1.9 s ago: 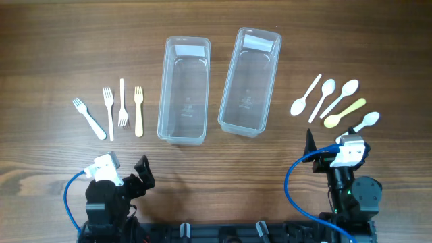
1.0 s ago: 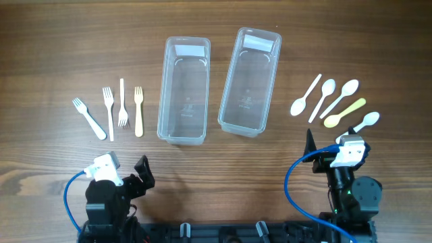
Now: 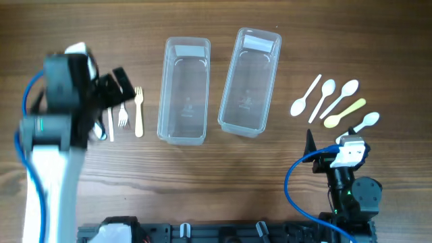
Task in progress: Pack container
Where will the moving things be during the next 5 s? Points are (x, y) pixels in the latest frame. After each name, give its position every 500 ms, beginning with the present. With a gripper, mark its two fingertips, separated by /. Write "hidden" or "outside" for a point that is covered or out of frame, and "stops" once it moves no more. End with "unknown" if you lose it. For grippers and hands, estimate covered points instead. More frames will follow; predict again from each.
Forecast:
yellow plastic fork: (139, 111) (139, 111) (139, 111) (139, 111) (139, 111) (139, 111) (139, 111) (136, 103) (125, 60) (173, 80) (170, 82)
robot's left gripper: (87, 90)/(125, 76) (105, 93)/(140, 82) (119, 85)/(152, 78) (128, 94)/(156, 89) (132, 108)/(156, 103) (131, 111)/(152, 108) (132, 109)/(146, 107) (139, 110)/(140, 110) (126, 63)/(127, 63) (174, 81)/(175, 81) (171, 82)/(172, 82)

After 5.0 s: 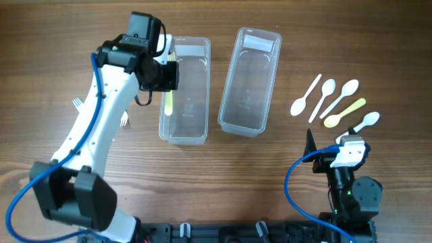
yellow plastic fork: (170, 82) (184, 106) stops
white plastic fork: (123, 105) (123, 105) (123, 105) (123, 105) (124, 105) (124, 104) (125, 102) (126, 90) (137, 85) (163, 90) (188, 96)
robot's left gripper: (171, 82)/(172, 82) (158, 85)/(190, 85) (99, 88)/(132, 79) (101, 94)/(121, 88) (113, 106)/(125, 102) (118, 105)/(127, 102) (127, 105)/(133, 103) (130, 113)/(131, 113) (154, 77)/(154, 77) (156, 81)/(183, 81) (83, 101)/(112, 91)

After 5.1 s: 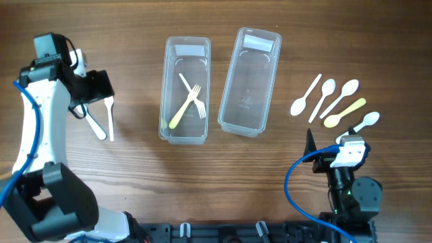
white plastic fork: (109, 111) (109, 111) (109, 110) (116, 101) (148, 71) (181, 98) (194, 109) stops
robot's left gripper: (82, 99)/(111, 90) (99, 116)/(122, 111) (112, 117)/(113, 116) (106, 100)/(106, 100) (161, 73)/(161, 73) (159, 79)/(188, 78) (73, 106)/(101, 85) (78, 129)/(101, 105) (71, 123)/(93, 99) (80, 137)/(102, 115) (79, 138)/(102, 117)

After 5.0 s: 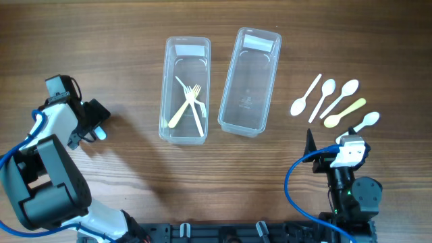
white plastic fork: (192, 97) (192, 97) (192, 97) (192, 97) (192, 97) (200, 94) stops
light blue plastic fork: (89, 119) (89, 119) (86, 96) (80, 61) (156, 81) (179, 100) stops
robot's left gripper: (78, 138)/(102, 117) (77, 134)/(100, 112) (86, 120)/(87, 119) (76, 63)/(76, 63) (161, 76)/(162, 76) (171, 79)/(190, 81) (89, 86)/(114, 68) (66, 101)/(88, 77) stops
robot's right gripper: (310, 130)/(347, 127) (310, 130)/(347, 127) (310, 130)/(347, 127) (310, 130)/(347, 127) (310, 130)/(347, 127) (310, 130)/(347, 127) (310, 130)/(347, 127) (310, 130)/(347, 127) (309, 131)/(348, 126) (312, 130)/(352, 123) (321, 118)/(364, 117)

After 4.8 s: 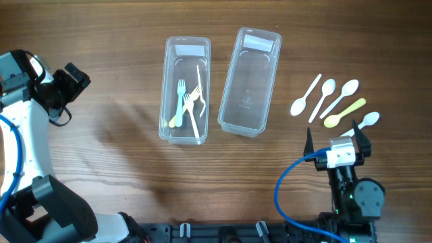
wide-handled white plastic spoon: (359, 127) (359, 127) (359, 127) (359, 127) (359, 127) (360, 128) (366, 113) (336, 79) (274, 68) (263, 80) (254, 90)
robot's right gripper: (310, 128)/(350, 120) (337, 94)/(377, 100) (321, 64)/(352, 75) (357, 94)/(385, 116) (375, 110)/(388, 128) (360, 121)/(372, 139) (363, 125)/(364, 127) (333, 46)/(335, 47) (265, 67)/(267, 68) (301, 63)/(322, 72) (347, 94)/(359, 107)

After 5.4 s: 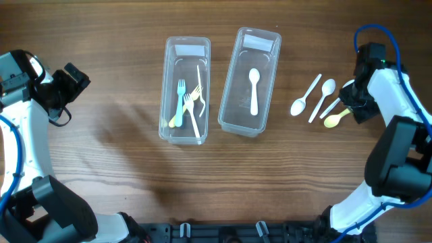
yellow plastic spoon: (344, 113) (341, 111) (342, 109) (316, 88) (270, 68) (261, 85) stops
white plastic spoon: (342, 97) (342, 97) (340, 96) (339, 95) (339, 95) (339, 97) (341, 100) (342, 104) (315, 98) (269, 86) (242, 78)
robot's right gripper: (351, 105)/(361, 118) (345, 101)/(353, 112) (347, 105)/(348, 107) (333, 48)/(335, 50) (251, 57)/(269, 58) (341, 64)/(360, 80) (344, 88)/(355, 106) (344, 100)/(345, 103) (355, 62)/(356, 63) (250, 49)/(259, 50) (320, 49)/(336, 58)

